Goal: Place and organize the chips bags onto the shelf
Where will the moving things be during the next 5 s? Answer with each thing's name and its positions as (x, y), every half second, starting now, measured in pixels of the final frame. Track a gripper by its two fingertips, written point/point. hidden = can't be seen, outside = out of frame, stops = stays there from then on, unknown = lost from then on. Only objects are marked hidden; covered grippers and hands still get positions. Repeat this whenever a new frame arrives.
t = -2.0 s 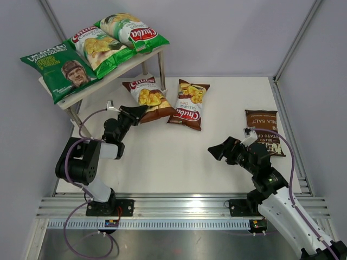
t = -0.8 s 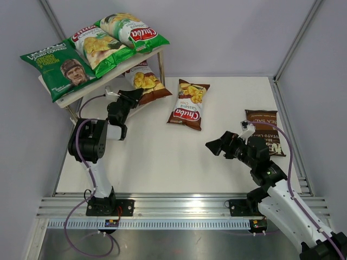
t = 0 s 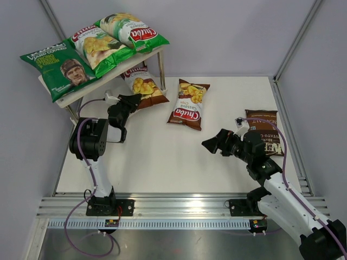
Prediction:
brown and white Chuba cassava chips bag: (143, 87) (137, 88) (137, 73) (137, 83) (137, 87) stops
robot's left gripper: (138, 95)/(139, 94) (135, 95)/(136, 94) (132, 80)/(133, 79) (136, 89)/(137, 87) (133, 96)/(140, 87) (128, 97)/(137, 86) (127, 108)/(138, 97) (140, 118)/(155, 114) (166, 122)/(181, 122) (164, 111)/(179, 112) (171, 114)/(183, 115)
robot's right gripper: (203, 143)/(215, 144) (203, 143)/(214, 144) (203, 143)/(214, 143) (203, 143)/(214, 143) (203, 142)/(215, 143) (201, 145)/(212, 146) (202, 137)/(215, 141) (201, 130)/(214, 136) (207, 131)/(218, 135) (212, 138)/(223, 140) (209, 140)/(220, 141)

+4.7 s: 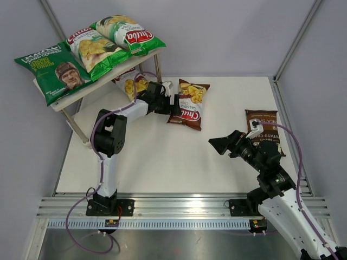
brown and white Chuba cassava chips bag: (189, 105) (189, 103) (193, 103) (197, 104) (199, 115) (196, 117) (193, 120) (177, 118) (143, 112) (114, 100) (108, 101)
robot's left gripper: (168, 112)/(181, 114) (180, 117)/(186, 118) (189, 128)/(192, 128) (197, 122)/(199, 121) (198, 133)/(200, 132) (198, 135)/(200, 135) (176, 140)/(183, 139) (136, 127)/(154, 125) (100, 117)/(125, 117) (92, 121)/(118, 121) (89, 122)/(114, 121)
robot's right gripper: (210, 140)/(221, 141) (209, 140)/(219, 141) (210, 141)/(221, 143) (207, 145)/(214, 148) (207, 134)/(213, 137) (204, 134)/(206, 134) (201, 134)/(203, 134) (189, 130)/(190, 130) (150, 123)/(151, 123) (118, 109)/(120, 110) (114, 114)/(116, 115)

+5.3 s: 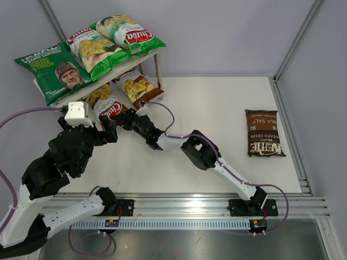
brown and white Chuba cassava chips bag: (106, 105) (110, 105) (111, 103) (111, 101) (113, 99) (113, 100) stops
robot's left gripper: (89, 122)/(115, 121) (90, 122)/(115, 121) (90, 122)/(116, 121) (90, 122)/(115, 121) (90, 121)/(115, 120) (90, 121)/(115, 120) (90, 121)/(115, 120) (99, 121)/(123, 121) (143, 128)/(161, 131) (186, 135)/(201, 137) (223, 138)/(237, 139)
robot's right gripper: (112, 117)/(116, 119) (118, 122)/(124, 125) (119, 121)/(121, 122) (115, 116)/(116, 117) (122, 112)/(123, 113) (124, 111)/(128, 117) (128, 115)/(135, 124) (142, 121)/(152, 127) (195, 128)/(213, 132) (243, 135)/(262, 142) (254, 143)/(270, 148)

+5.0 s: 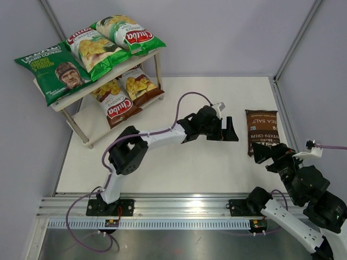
dark brown Kettle sea salt chips bag: (264, 133) (264, 133) (264, 133) (264, 133) (265, 133) (265, 133) (265, 133) (266, 134) (265, 133) (256, 129) (230, 132)
robot's left gripper: (223, 138)/(237, 139) (239, 148)/(253, 145) (247, 149)/(261, 145) (250, 149)/(257, 147) (246, 141)/(256, 138) (239, 131)/(251, 129) (246, 141)/(259, 138) (255, 155)/(263, 154) (253, 150)/(254, 149) (242, 145)/(242, 145) (215, 147)/(215, 147)
robot's right gripper: (254, 143)/(270, 148) (253, 148)/(266, 153) (249, 153)/(259, 156) (249, 155)/(256, 156) (253, 160)/(258, 157) (253, 162)/(258, 158) (264, 169)/(265, 163) (277, 178)/(275, 169) (279, 175)/(280, 166) (254, 150)/(267, 152) (256, 147)/(270, 151)

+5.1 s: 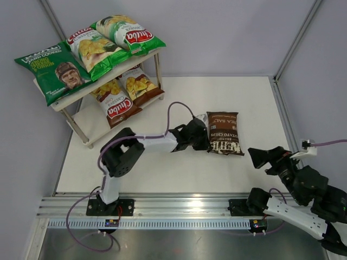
dark brown Kettle sea salt chips bag: (224, 133) (212, 134) (205, 139) (201, 143) (195, 144) (190, 143) (193, 145) (194, 152) (192, 159) stops
robot's left gripper: (211, 148)/(211, 148) (200, 144)/(200, 144) (202, 149)/(202, 149) (200, 154)/(200, 154) (196, 157)/(196, 157) (184, 156)/(196, 160) (159, 151)/(174, 154) (164, 148)/(169, 162) (175, 161)/(174, 167) (175, 157)/(175, 161) (173, 157)/(175, 160)
robot's right gripper: (249, 148)/(264, 152) (216, 152)/(225, 161) (211, 145)/(214, 158) (211, 139)/(214, 153) (194, 144)/(197, 151) (194, 140)/(195, 142) (195, 141)/(196, 141) (204, 162)/(204, 159) (202, 164)/(201, 159) (203, 171)/(202, 157) (201, 163)/(201, 159)

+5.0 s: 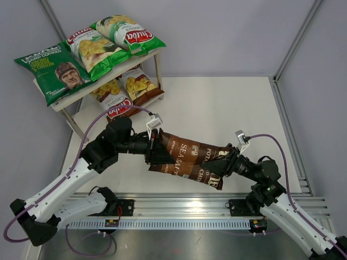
dark brown Kettle sea salt chips bag: (190, 159) (189, 152) (176, 144) (139, 121) (120, 109) (106, 106) (101, 106) (97, 111) (93, 115) (91, 116) (89, 116)
robot's left gripper: (174, 157)/(175, 160) (147, 136)/(158, 142) (93, 126)/(117, 127) (59, 139)/(80, 130) (54, 143)/(75, 132) (57, 143)/(78, 132) (57, 142)/(78, 132) (60, 141)/(82, 132) (62, 140)/(83, 132) stops
robot's right gripper: (201, 163)/(201, 159) (198, 154)/(198, 154) (184, 145)/(185, 146) (145, 119)/(146, 120) (127, 107)/(128, 108) (108, 103)/(111, 103) (100, 103)/(104, 103) (98, 112)/(101, 111) (95, 121)/(104, 118) (99, 122)/(105, 121) (95, 119)/(96, 119)

